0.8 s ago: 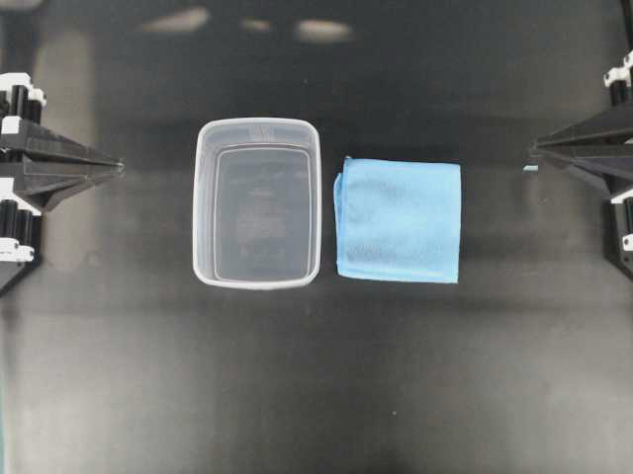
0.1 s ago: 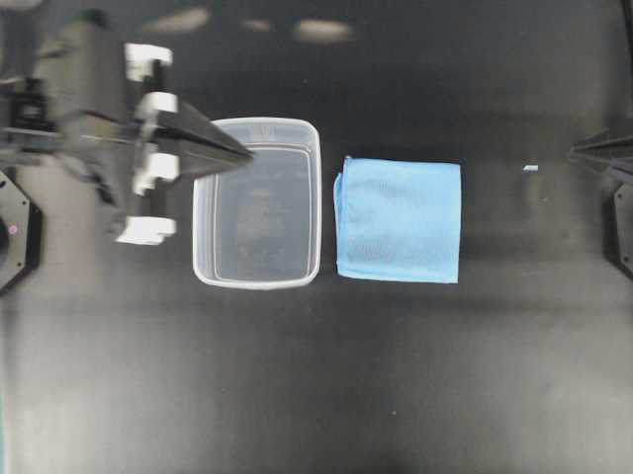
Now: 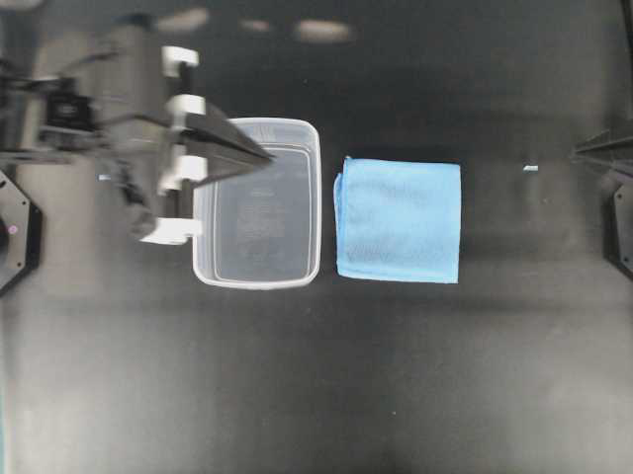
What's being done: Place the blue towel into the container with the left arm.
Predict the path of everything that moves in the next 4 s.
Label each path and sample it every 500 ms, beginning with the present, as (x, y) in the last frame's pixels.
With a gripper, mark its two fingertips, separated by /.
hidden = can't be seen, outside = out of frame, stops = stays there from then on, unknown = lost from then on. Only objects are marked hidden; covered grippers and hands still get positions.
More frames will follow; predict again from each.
blue towel: (399, 220) (399, 220) (399, 220) (399, 220) (400, 219) (390, 214) (342, 201) (294, 188) (266, 181)
robot's left gripper: (267, 153)/(267, 160) (345, 148)/(345, 170) (404, 151)/(403, 220) (400, 179)/(399, 239) (390, 202)/(389, 233) (408, 196)/(408, 205) (323, 164)/(322, 176) (268, 170)/(267, 181) (254, 181)/(253, 191)
robot's right gripper: (587, 158)/(584, 136) (588, 186)/(580, 105) (615, 182)/(606, 98) (620, 181)/(611, 97) (620, 181)/(611, 96) (621, 181)/(611, 97) (625, 180)/(615, 95) stops

